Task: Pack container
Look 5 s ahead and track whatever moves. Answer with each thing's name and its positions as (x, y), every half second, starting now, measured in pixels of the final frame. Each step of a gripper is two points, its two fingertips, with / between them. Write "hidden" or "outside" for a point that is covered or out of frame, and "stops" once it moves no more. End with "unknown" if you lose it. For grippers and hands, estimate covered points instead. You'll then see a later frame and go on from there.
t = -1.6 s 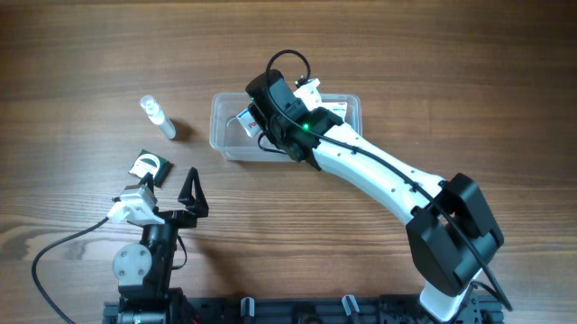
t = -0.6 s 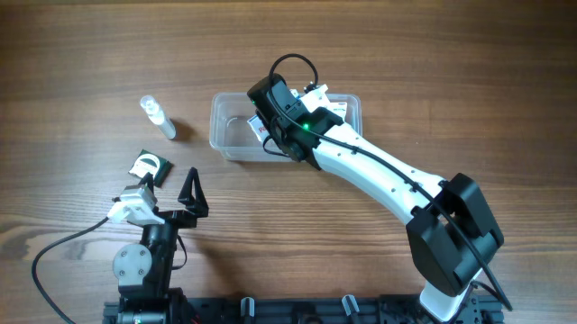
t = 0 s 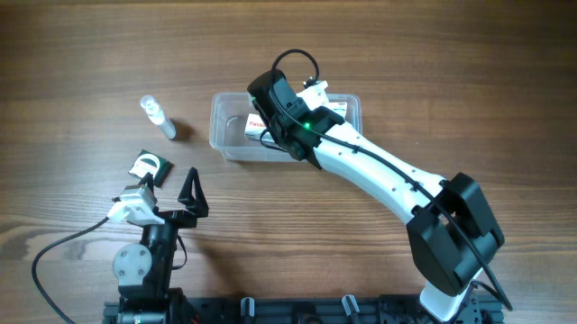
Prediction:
robot's left gripper: (151, 174)/(193, 169) (151, 174)/(193, 169) (151, 174)/(193, 169) (151, 174)/(193, 169) (151, 174)/(193, 169) (148, 175)/(189, 169) (148, 175)/(189, 168) (145, 171)/(188, 162) (125, 146)/(171, 130) (130, 158)/(177, 143) (103, 161)/(154, 145)
robot's right gripper: (265, 96)/(275, 115) (263, 118)/(286, 122) (272, 138)/(296, 133) (278, 123)/(309, 115) (337, 101)/(383, 102) (388, 89)/(432, 104) (410, 85)/(451, 108) stops

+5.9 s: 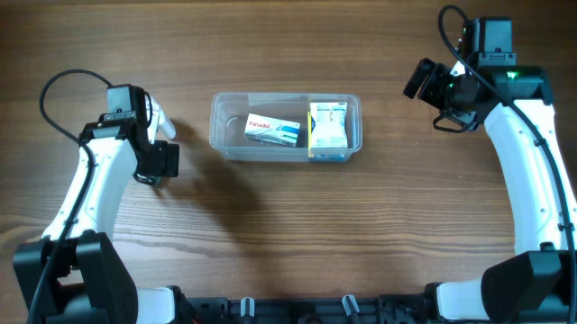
small dark green box: (150, 167) (151, 169) (152, 170) (151, 168) (151, 168) (150, 167) (149, 166) (147, 164) (144, 161) (153, 131) (195, 108)
robot's left gripper: (123, 164)/(169, 167) (129, 161)/(174, 164) (116, 173)/(159, 167) (122, 167)/(164, 167) (129, 166)/(168, 171) (132, 165)/(169, 174) (144, 165)/(157, 168) (142, 165)/(158, 165) (142, 169)/(159, 165) (124, 126)/(143, 120) (171, 103)/(190, 103)

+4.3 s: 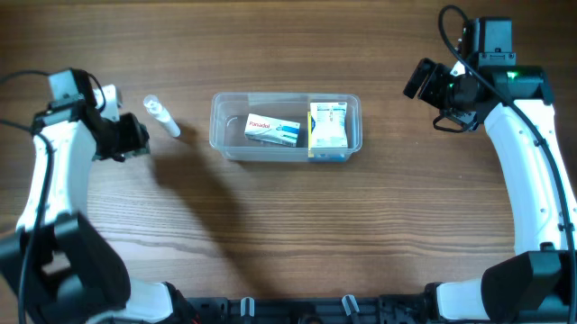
small dark green box: (133, 141) (175, 118) (219, 98) (265, 114) hidden hidden hidden hidden (273, 149) stops
robot's left gripper: (127, 146)/(145, 141) (138, 110)/(156, 106) (216, 95)/(235, 101) (256, 109)/(275, 115) (266, 122)/(286, 126) (261, 133)/(281, 135) (254, 132)/(287, 135) (250, 132)/(292, 135) (220, 118)/(265, 118) (121, 113)/(167, 90) (141, 128)/(180, 105)

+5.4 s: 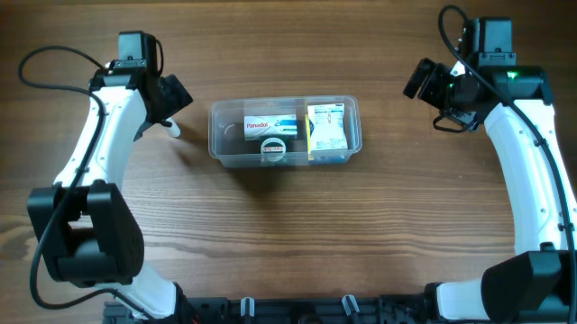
small white spray bottle: (162, 116) (162, 116) (165, 113) (165, 108) (164, 100) (192, 97) (209, 111) (226, 124) (229, 129) stops
robot's left gripper: (142, 125)/(179, 101) (145, 124)/(180, 99) (159, 114)/(169, 107) (158, 111)/(167, 106) (154, 105)/(164, 101) (206, 102)/(218, 101) (223, 123)/(234, 124) (230, 121)/(240, 122) (230, 120)/(240, 121) (224, 118)/(244, 121) (209, 116)/(248, 121)

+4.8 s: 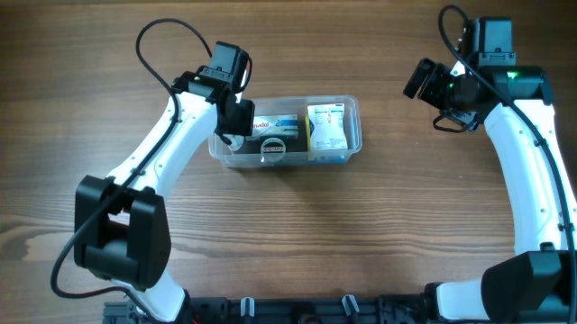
robot's left gripper: (220, 121)/(246, 124) (176, 101)/(228, 106) (106, 144)/(175, 145) (88, 166)/(160, 166) (87, 150)/(154, 146) (126, 140)/(182, 138) (121, 154)/(176, 153) (127, 162)/(180, 160) (138, 161)/(189, 162) (152, 172)/(199, 172) (152, 172)/(199, 172)

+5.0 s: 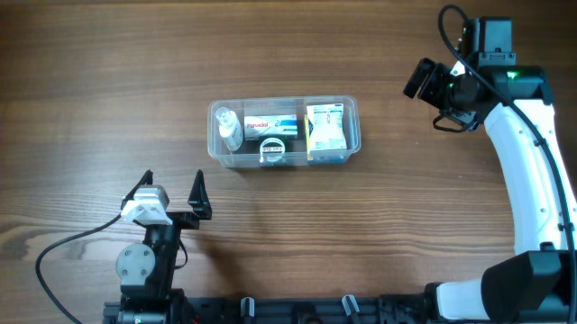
robot's right gripper: (410, 85)/(450, 108) (410, 85)/(450, 108) (410, 85)/(450, 108) (410, 85)/(450, 108) (412, 82)/(454, 106) (465, 80)/(516, 97) (412, 148)/(466, 136) (402, 166)/(452, 154) (402, 169)/(450, 162) stops

